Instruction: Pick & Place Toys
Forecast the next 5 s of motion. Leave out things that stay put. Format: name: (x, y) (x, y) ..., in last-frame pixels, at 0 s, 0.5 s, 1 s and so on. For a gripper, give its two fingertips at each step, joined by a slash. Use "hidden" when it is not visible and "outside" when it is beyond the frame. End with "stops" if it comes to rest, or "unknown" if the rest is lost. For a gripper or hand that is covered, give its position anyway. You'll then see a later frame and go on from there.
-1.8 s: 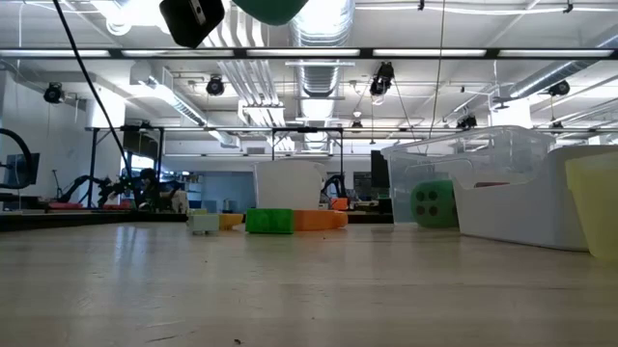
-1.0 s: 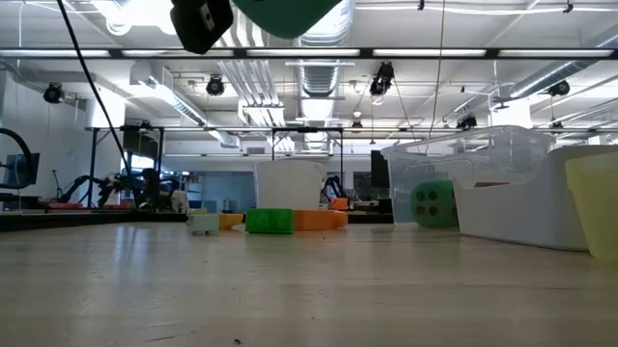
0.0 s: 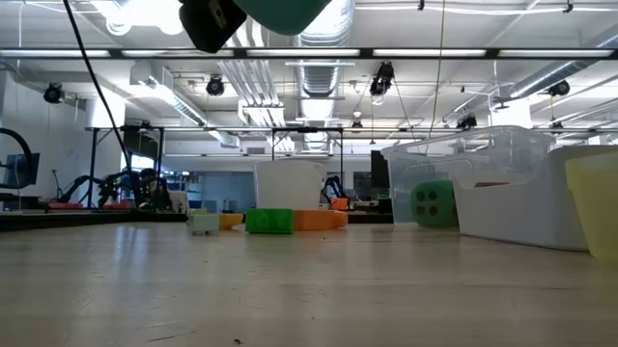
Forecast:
teal plush die: (284, 0) (281, 0) (334, 6) (416, 14) (414, 24) (434, 84) (463, 139) (463, 159) stops
robot's left gripper: outside outside outside outside (221, 57)/outside (220, 63)/outside (224, 66)/outside (224, 69)/(223, 2) (224, 69)/(223, 2) (223, 72)/(223, 7) (226, 73)/(228, 11)
robot's right gripper: outside outside outside outside outside (424, 69)/(432, 69) (452, 131)/(456, 128) (453, 150)/(456, 146) (451, 151)/(455, 147) (447, 157)/(461, 143) (451, 139)/(469, 126)

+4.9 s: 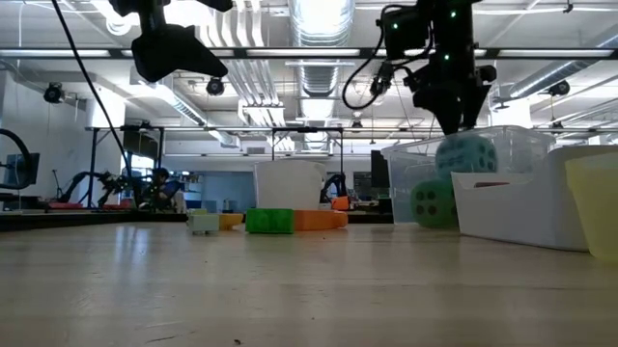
pale grey-green toy block: (205, 224) (205, 224) (205, 224) (205, 224) (205, 224) (205, 224) (203, 222) (200, 197) hidden hidden hidden
robot's left gripper: (226, 73)/(228, 10) (221, 100)/(239, 59) (217, 130)/(236, 108) (196, 162)/(204, 155) (192, 203)/(199, 209) (203, 225)/(206, 237) (201, 234)/(202, 237) (210, 199)/(214, 189) outside outside outside
robot's right gripper: (454, 142)/(471, 129) (424, 99)/(447, 95) (454, 5)/(466, 35) outside/(474, 23) outside/(474, 36) outside/(474, 36) outside/(474, 36) outside/(460, 25) outside outside outside

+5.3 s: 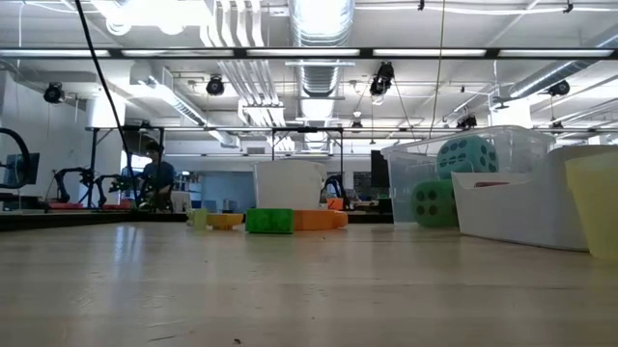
robot's left gripper: outside outside outside outside (235, 27)/outside (238, 40)/(250, 0) (238, 43)/(250, 3) (238, 43)/(250, 4) (237, 44)/(250, 4) (232, 52)/(246, 15) (239, 105)/(251, 90)

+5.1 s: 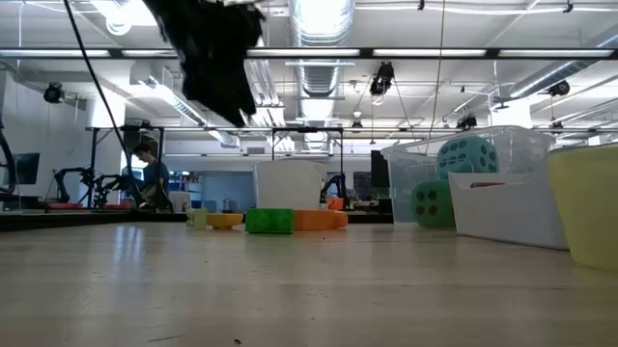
translucent green toy block: (269, 221) (269, 221) (269, 221) (272, 221) (275, 222) (278, 222) (276, 226) (285, 248) stops
robot's left gripper: (243, 124)/(254, 113) (246, 163)/(256, 161) (258, 190)/(266, 195) (261, 218)/(264, 228) (259, 231)/(261, 238) (254, 236)/(258, 237) (258, 171)/(259, 170) (240, 163)/(237, 136) (167, 142)/(126, 94) (25, 15)/outside outside
robot's right gripper: outside outside outside outside outside outside outside outside outside/(409, 25) (278, 124)/(324, 153) (278, 160)/(306, 169)

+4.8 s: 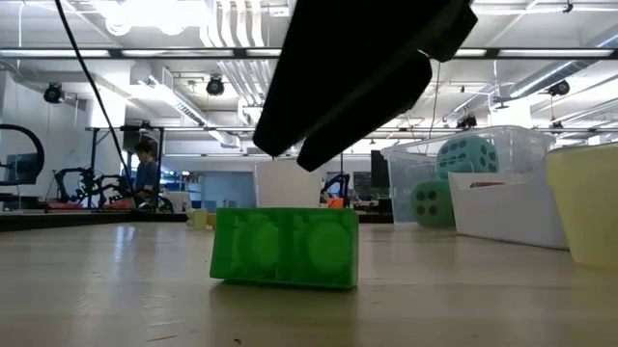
translucent green toy block: (285, 248) (285, 248) (285, 248) (293, 226) (314, 172) (335, 117) (348, 85) hidden hidden hidden hidden
robot's right gripper: (276, 150)/(312, 167) (271, 178)/(300, 182) (271, 202)/(299, 203) (289, 255)/(308, 242) (301, 259)/(309, 252) (315, 243)/(323, 241) (437, 41)/(436, 66) outside outside outside outside

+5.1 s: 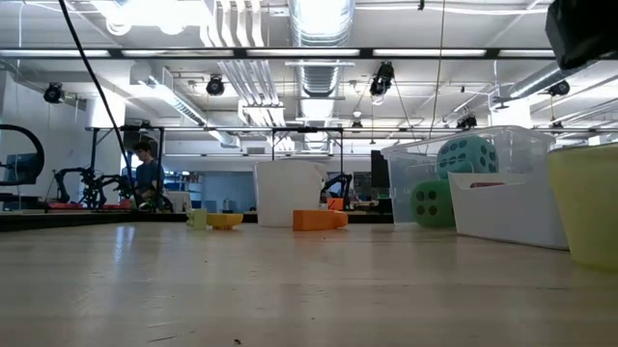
robot's left gripper: outside outside outside outside outside (276, 38)/(286, 17) (290, 134)/(302, 125) (294, 181)/(317, 170) (302, 210)/(328, 207) (299, 220)/(321, 221) (313, 224)/(319, 224)
robot's right gripper: outside outside outside outside outside outside/(527, 14) (521, 48)/(527, 56) (538, 64)/(538, 68) (538, 61)/(537, 66) stops

